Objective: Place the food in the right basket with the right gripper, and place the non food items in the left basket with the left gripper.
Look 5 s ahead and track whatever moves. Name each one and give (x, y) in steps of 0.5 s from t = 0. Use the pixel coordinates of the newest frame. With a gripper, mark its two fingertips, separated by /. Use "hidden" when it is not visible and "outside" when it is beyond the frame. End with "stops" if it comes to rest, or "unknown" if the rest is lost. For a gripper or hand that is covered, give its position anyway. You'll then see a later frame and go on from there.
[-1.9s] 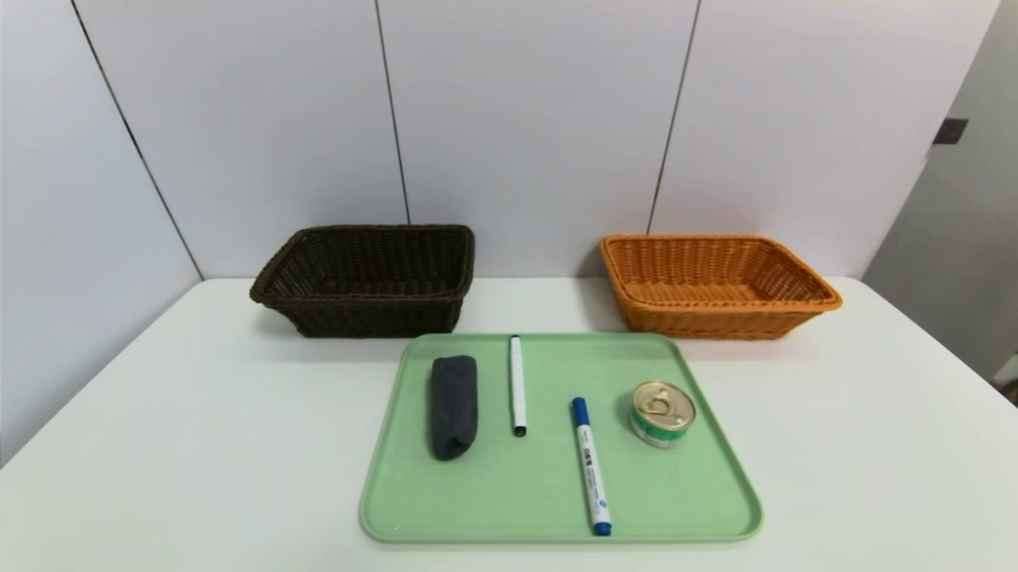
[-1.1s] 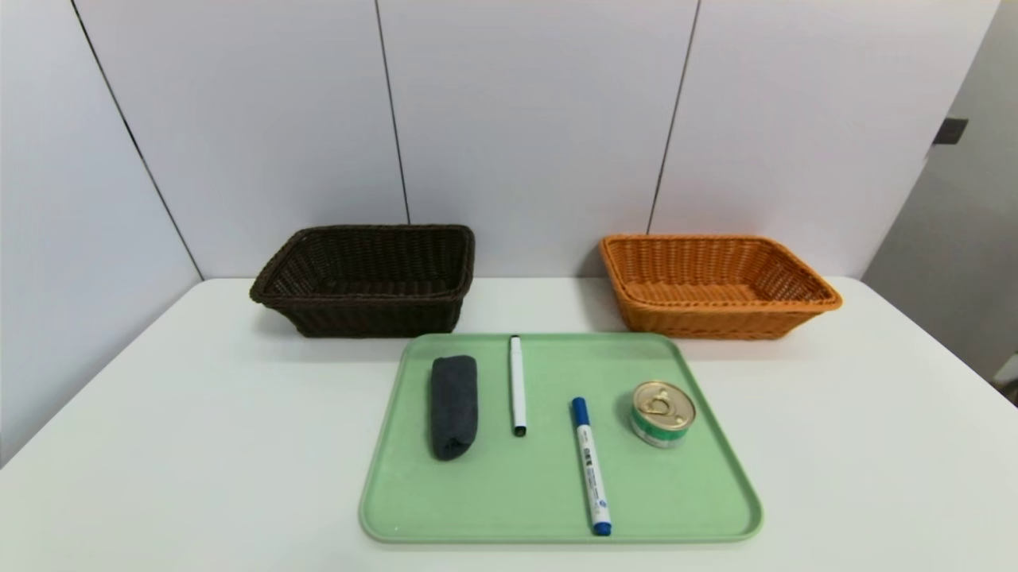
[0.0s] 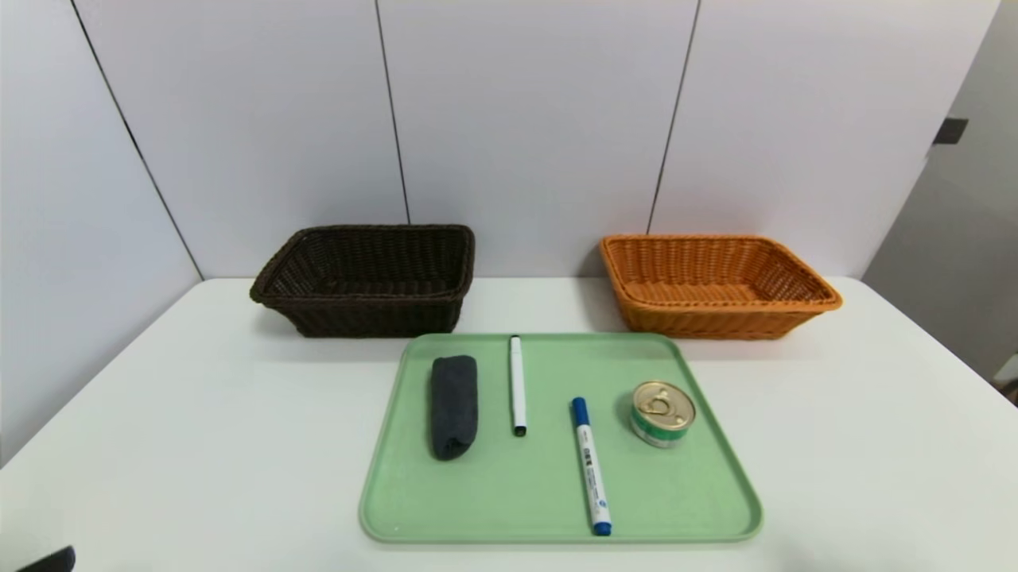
dark gray rolled cloth: (455, 407) (455, 407) (455, 407) (455, 407) (455, 407) (455, 407) (455, 407) (453, 404) (447, 396) (406, 344) (352, 275)
robot's left gripper: outside/(63, 557) (63, 394)/(168, 379) (273, 349)/(359, 346) (382, 365)/(473, 358) (416, 392)/(503, 386) (414, 400)/(494, 393) (418, 402)/(496, 396) (429, 407)/(487, 403) (448, 397)/(460, 396) (422, 349)/(435, 348) (357, 247)/(370, 246)
robot's right gripper: outside (924, 323)/outside (792, 342)/(867, 319) (763, 345)/(838, 322) (761, 342)/(836, 324) (766, 349)/(842, 331) (773, 357)/(849, 338) (778, 358)/(854, 339) stops

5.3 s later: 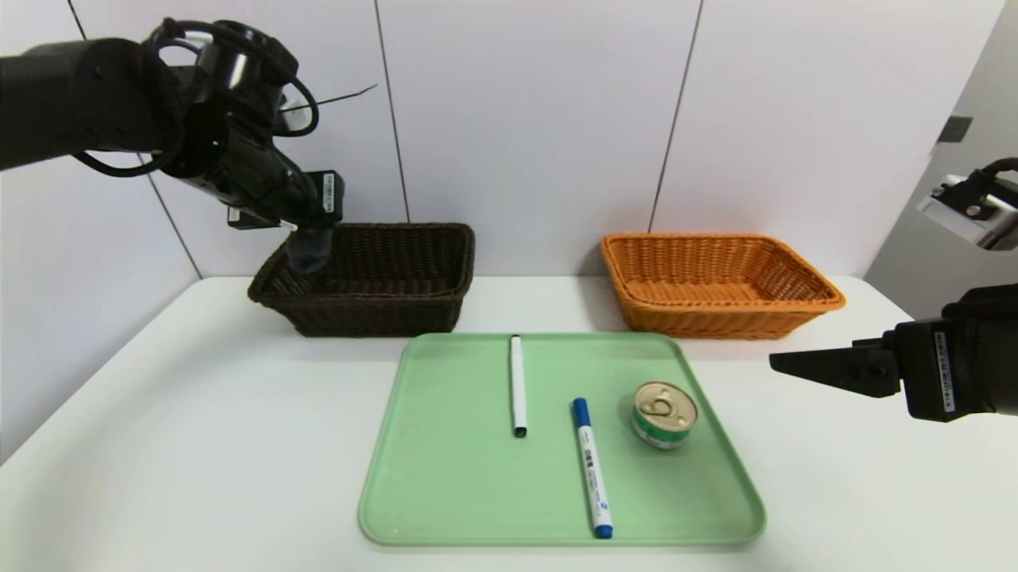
dark gray rolled cloth: (316, 229) (329, 253) (344, 271) (350, 273) (350, 272) (350, 272) (350, 272) hidden hidden hidden hidden
robot's left gripper: (319, 223)/(331, 221) (330, 248)/(340, 247) (331, 258)/(362, 255) (304, 242)/(356, 235) (260, 222)/(326, 215) (314, 238)/(388, 226) (379, 267)/(465, 253) (427, 309)/(512, 308) (448, 344)/(526, 348) (457, 366)/(530, 370) (463, 372)/(535, 375)
robot's right gripper: (779, 363)/(856, 347) (777, 379)/(854, 362) (776, 381)/(852, 364) (778, 381)/(855, 364) (783, 379)/(860, 363) (784, 381)/(861, 365) (785, 386)/(862, 371) (789, 384)/(866, 370) stops

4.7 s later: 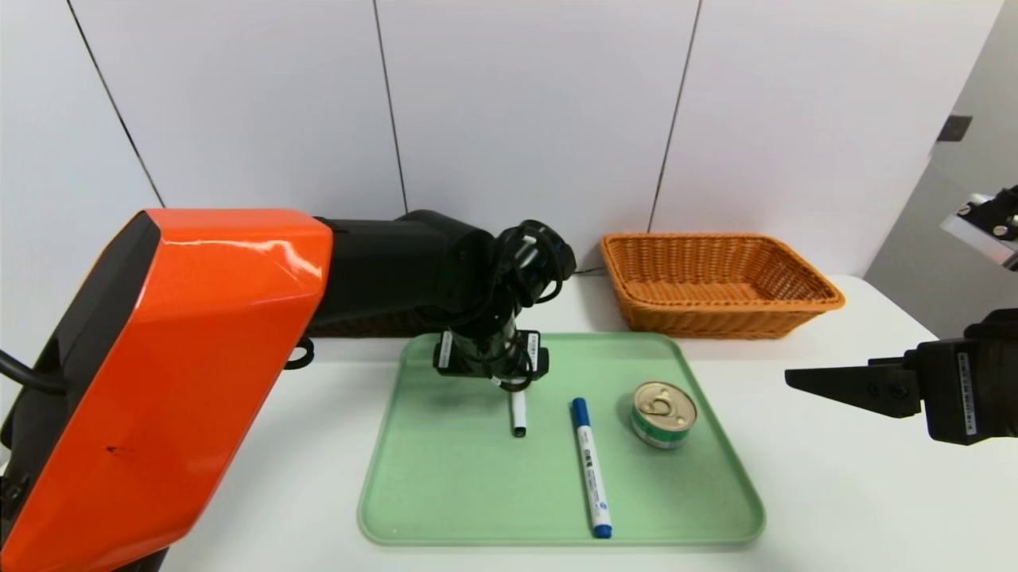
white marker with black tip: (517, 384) (517, 384) (507, 384) (501, 384) (487, 342) (402, 263) (367, 222) (362, 226) (374, 259) (386, 292) (388, 299)
robot's left gripper: (460, 368)/(532, 371) (468, 375)/(539, 378) (484, 378)/(524, 380) (500, 380)/(506, 381) (489, 337)/(496, 338) (410, 255)/(416, 257) (356, 220)/(361, 224) (374, 213)/(376, 217) (377, 225)/(384, 240) (368, 208)/(398, 244) (352, 217)/(416, 244)

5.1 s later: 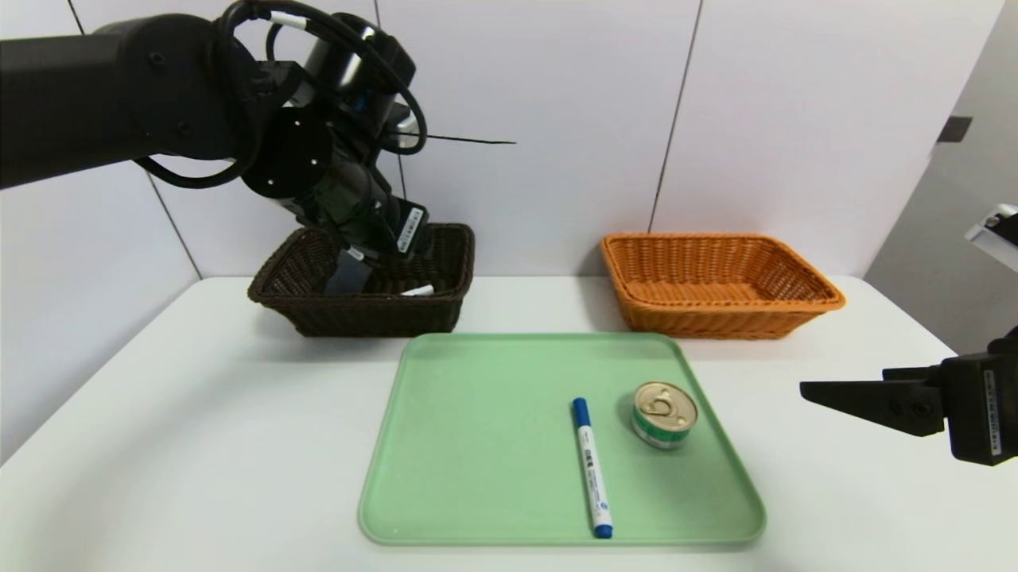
blue-capped marker: (592, 466) (592, 466) (592, 466) (592, 466) (592, 466) (592, 466) (590, 466) (584, 466) (518, 386) (448, 302) (395, 237)
robot's left gripper: (355, 222)/(423, 248) (402, 316)/(493, 332) (459, 393)/(550, 401) (502, 419)/(597, 432) (533, 442)/(630, 459) (536, 453)/(629, 472) (533, 457)/(620, 475) (559, 470)/(600, 478) (573, 465)/(582, 467) (500, 341)/(509, 342) (387, 243)/(394, 243)

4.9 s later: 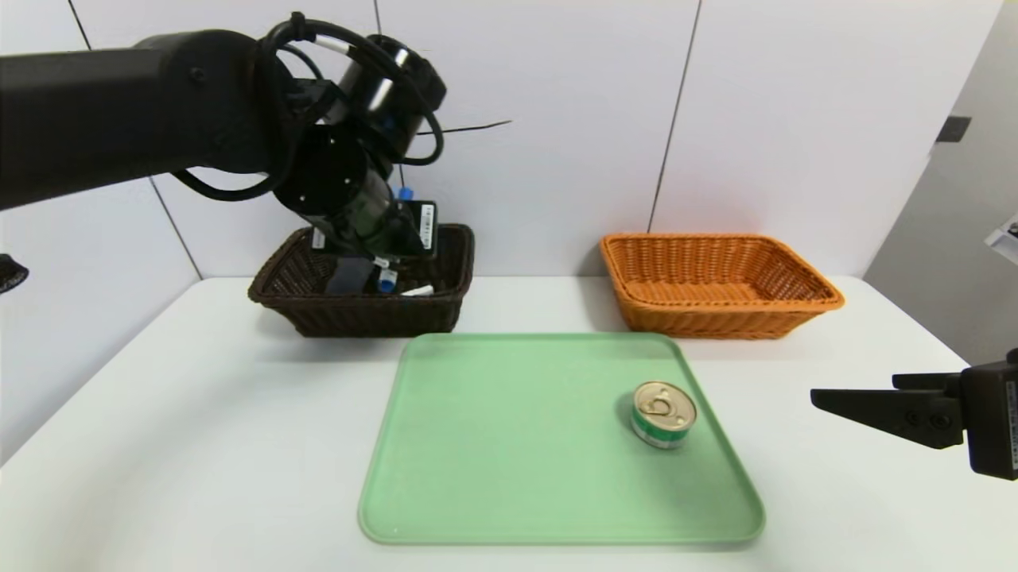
blue-capped marker: (396, 240) (393, 233) (399, 296) stops
robot's left gripper: (403, 254)/(411, 254) (392, 239)/(399, 239) (375, 249)/(412, 249) (347, 238)/(407, 236) (330, 289)/(418, 284) (292, 343)/(397, 344) (257, 402)/(352, 443) (289, 383)/(375, 435) (295, 385)/(382, 436) stops
robot's right gripper: (818, 401)/(894, 383) (818, 407)/(895, 389) (821, 413)/(897, 395) (827, 413)/(903, 395) (818, 410)/(895, 393) (788, 419)/(863, 399) (749, 448)/(819, 415) (699, 420)/(776, 394) (659, 416)/(736, 403) (642, 442)/(717, 425) (633, 449)/(708, 430)

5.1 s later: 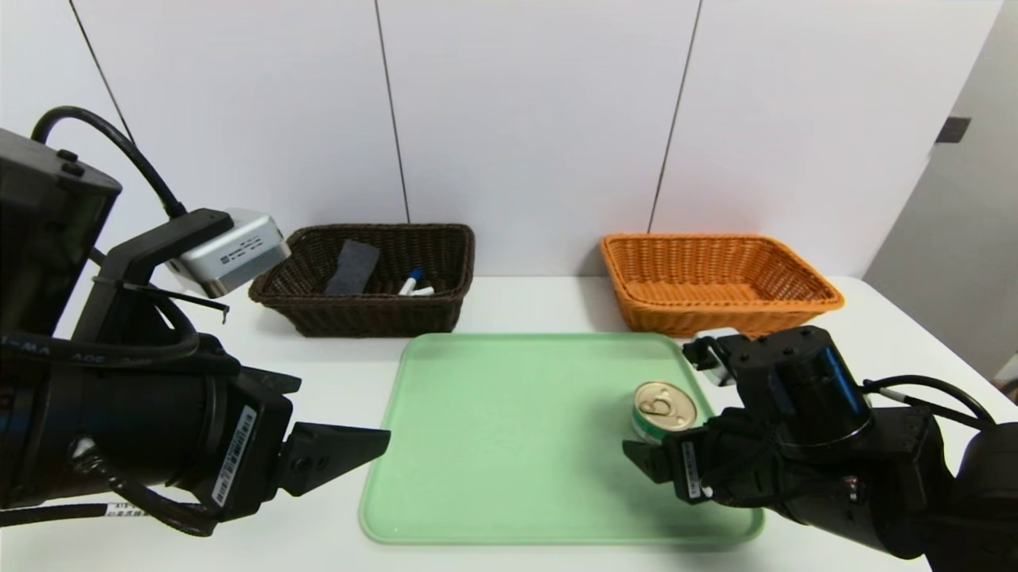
green food can with gold lid: (663, 413) (663, 413) (663, 413) (663, 413) (663, 413) (663, 413) (655, 415) (667, 365) (679, 315) (731, 234) (770, 214)
robot's right gripper: (633, 449)/(708, 429) (638, 446)/(714, 428) (629, 446)/(703, 426) (627, 447)/(700, 427) (621, 444)/(693, 424) (619, 443)/(690, 424) (635, 439)/(677, 427) (638, 424)/(678, 414) (653, 336)/(695, 332) (706, 244)/(749, 246) (743, 225)/(784, 228)

